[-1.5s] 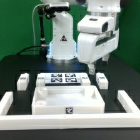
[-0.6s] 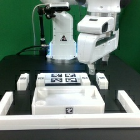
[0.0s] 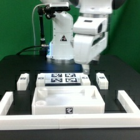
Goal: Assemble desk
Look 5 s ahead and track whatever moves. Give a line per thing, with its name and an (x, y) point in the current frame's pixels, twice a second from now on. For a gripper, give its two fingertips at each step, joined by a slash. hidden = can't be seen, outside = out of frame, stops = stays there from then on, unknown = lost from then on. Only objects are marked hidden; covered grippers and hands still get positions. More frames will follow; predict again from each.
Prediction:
white square tabletop: (68, 100) (68, 100) (68, 100) (68, 100) (68, 99) (69, 99) (77, 101) (92, 105) stops
gripper: (84, 73)/(90, 66) (78, 75)/(78, 68) (70, 84)/(67, 76) (66, 92)/(64, 84) (65, 89)/(65, 87) (65, 88)/(65, 87) (72, 90)/(72, 89) (88, 94)/(87, 93) (87, 94)/(87, 93) (88, 98)/(85, 90) (89, 98)/(85, 90)

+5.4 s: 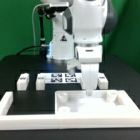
white table leg with tags: (102, 81) (102, 81) (102, 81) (102, 81) (102, 81) (102, 81) (102, 81) (102, 81) (103, 81) (104, 81) (104, 77)
gripper: (90, 95)/(89, 86) (98, 83)/(105, 76) (96, 82)/(109, 77) (101, 80)/(119, 77) (97, 78)/(115, 76) (98, 77)/(116, 75) (97, 80)/(114, 78) (96, 83)/(113, 81) (98, 85)/(114, 83) (103, 85)/(110, 84) (103, 84)/(110, 83)

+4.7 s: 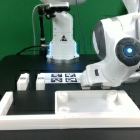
white table leg with tags: (104, 80) (104, 75) (104, 69) (106, 65) (108, 64) (107, 65) (111, 68) (120, 75) (122, 78) (124, 83) (124, 87)
gripper: (103, 85)/(110, 84) (102, 75)/(110, 74) (102, 67)/(110, 66) (109, 55)/(119, 53) (108, 59)/(117, 57) (103, 47)/(114, 46) (108, 52)/(118, 51) (116, 57)/(126, 55) (119, 60)/(129, 59) (122, 67)/(132, 66) (121, 72)/(130, 70)

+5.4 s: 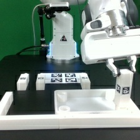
gripper: (120, 75)/(130, 73) (116, 75)/(134, 73) (114, 76)/(136, 72) (114, 74)/(136, 70) (115, 79)/(137, 75) (113, 78)/(135, 73) (116, 79)/(132, 76) (119, 78)/(130, 78) (122, 78)/(129, 80) (120, 78)/(130, 81) (116, 79)/(139, 80)

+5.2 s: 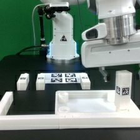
gripper: (113, 80)/(138, 79) (112, 83)/(135, 79) (118, 82)/(129, 81) (117, 81)/(127, 82) (120, 80)/(126, 83) (113, 80)/(132, 82) (112, 80)/(137, 79) (113, 81)/(130, 78) (116, 80)/(127, 79) (120, 79)/(130, 80) (123, 79)/(130, 82)

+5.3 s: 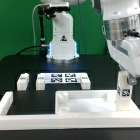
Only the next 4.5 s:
gripper: (128, 79)/(132, 83) (121, 78)/(135, 83) (116, 78)/(139, 81) (117, 83)/outside (121, 83)/(133, 83) (122, 82)/(131, 84) (124, 82)/(127, 85) (126, 81)/(127, 85) (126, 80)/(128, 87) (129, 67)/(133, 73)

